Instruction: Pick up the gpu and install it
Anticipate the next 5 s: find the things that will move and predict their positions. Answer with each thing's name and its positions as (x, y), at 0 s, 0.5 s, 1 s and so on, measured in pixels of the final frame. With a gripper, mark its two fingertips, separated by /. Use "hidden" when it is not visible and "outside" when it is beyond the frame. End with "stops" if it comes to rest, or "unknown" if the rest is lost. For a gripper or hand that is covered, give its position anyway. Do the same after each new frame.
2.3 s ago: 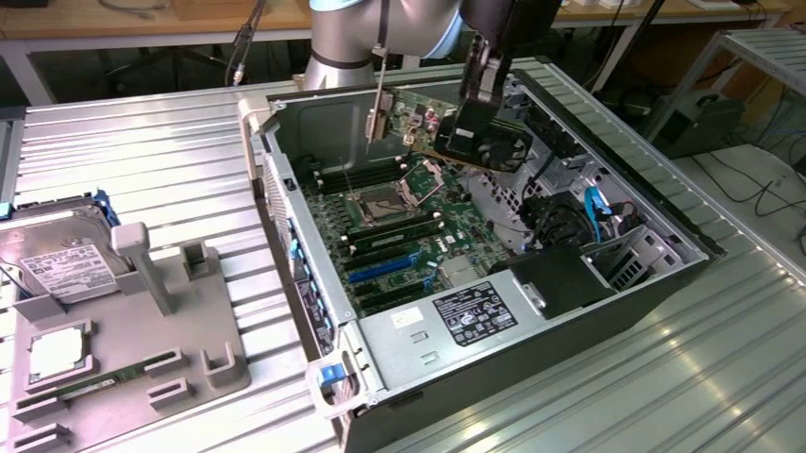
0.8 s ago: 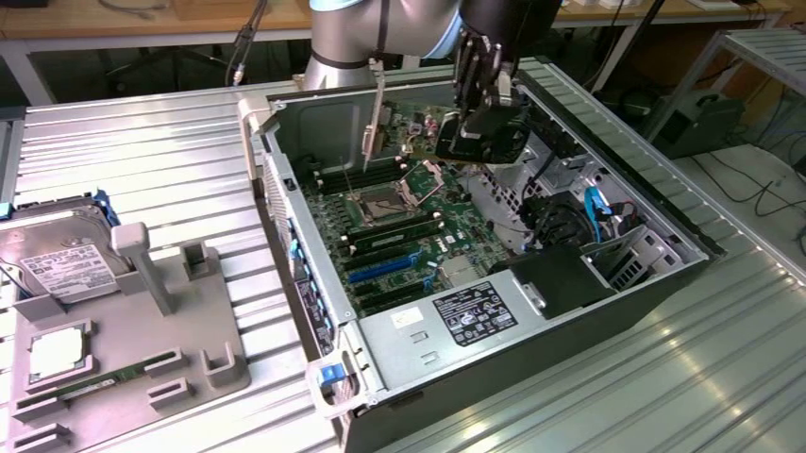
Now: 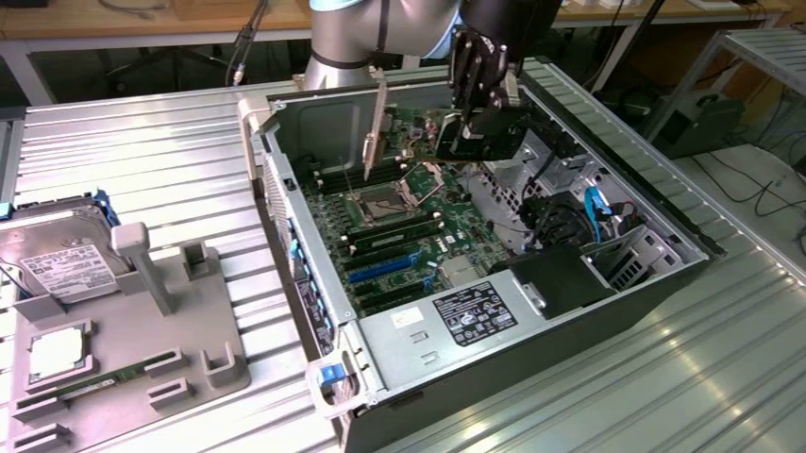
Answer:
graphics card with black fan: (450, 135) (448, 136) (448, 137) (447, 140) (446, 144) (444, 148) (442, 150) (440, 151) stops
gripper: (455, 137)/(461, 149) (455, 137)/(462, 149) (455, 137)/(462, 149) (455, 137)/(462, 149) (454, 139)/(462, 151) (450, 145)/(459, 156) (446, 147)/(454, 158) (444, 147)/(452, 159) stops

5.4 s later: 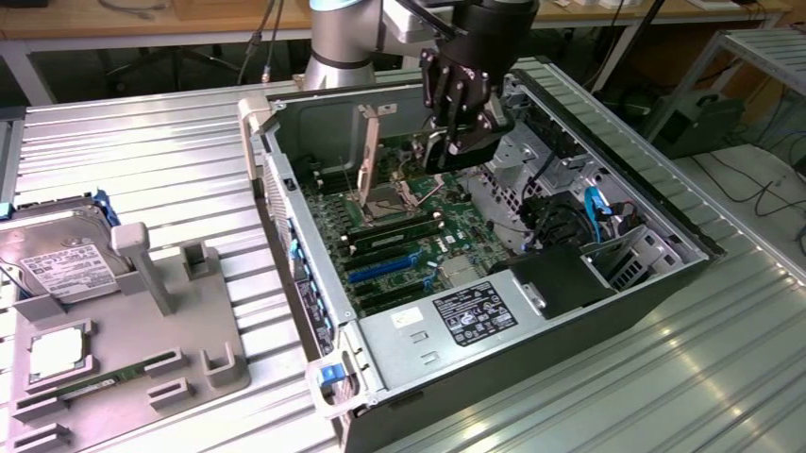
graphics card with black fan: (433, 154) (431, 154) (427, 155) (423, 156) (421, 157) (419, 159) (418, 162) (417, 164) (416, 168) stops
gripper: (438, 151)/(446, 163) (436, 152)/(444, 163) (431, 153)/(439, 165) (427, 155)/(434, 166) (426, 156)/(433, 168) (425, 159)/(433, 170) (425, 160)/(432, 172) (423, 161)/(430, 173) (422, 165)/(429, 177) stops

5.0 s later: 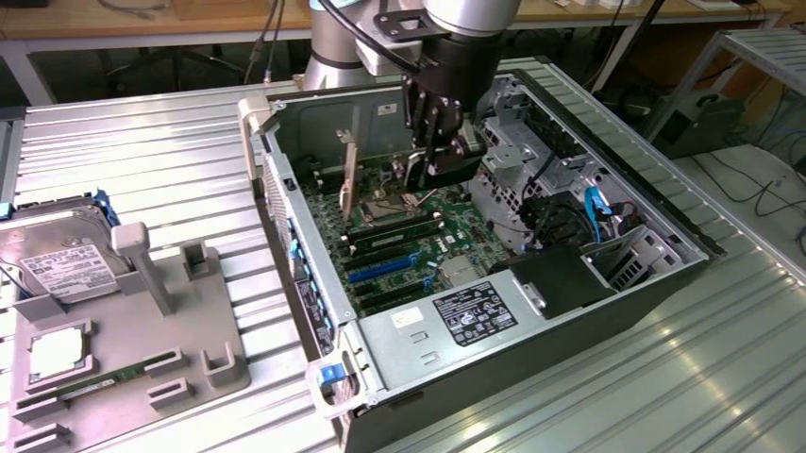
graphics card with black fan: (414, 174) (414, 176) (412, 179) (410, 183) (408, 187) (406, 191) (405, 195) (404, 200) (403, 204) (403, 210) (403, 215)
gripper: (420, 170)/(427, 182) (419, 173)/(426, 184) (417, 175)/(424, 187) (415, 180)/(422, 191) (414, 184)/(420, 195) (411, 187)/(418, 198) (410, 191)/(416, 203) (409, 195)/(415, 207) (408, 201)/(414, 212) (407, 207)/(414, 218) (406, 212)/(413, 223)

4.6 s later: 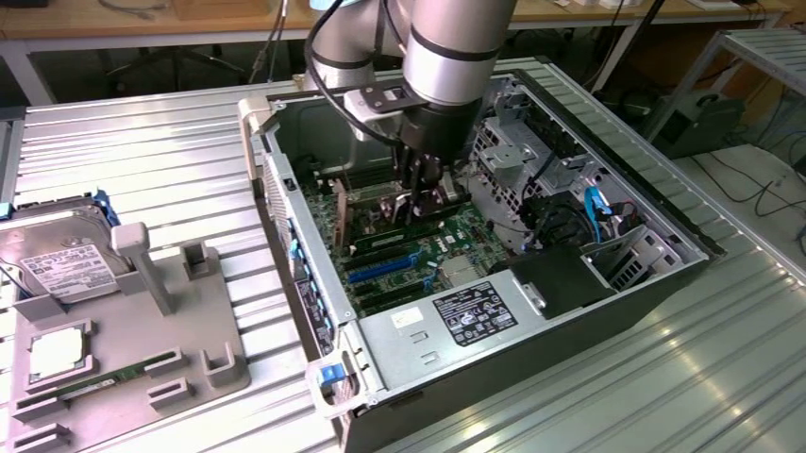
graphics card with black fan: (403, 211) (403, 216) (402, 218) (402, 219) (401, 220) (399, 221) (397, 223) (396, 226) (395, 229) (394, 232) (394, 236)
gripper: (407, 208)/(413, 219) (406, 212)/(412, 223) (406, 214)/(412, 225) (406, 215)/(412, 227) (406, 217)/(413, 228) (402, 218)/(408, 229) (402, 220)/(408, 231) (397, 222)/(403, 233) (398, 226)/(404, 237) (399, 229)/(405, 241) (400, 233)/(406, 244)

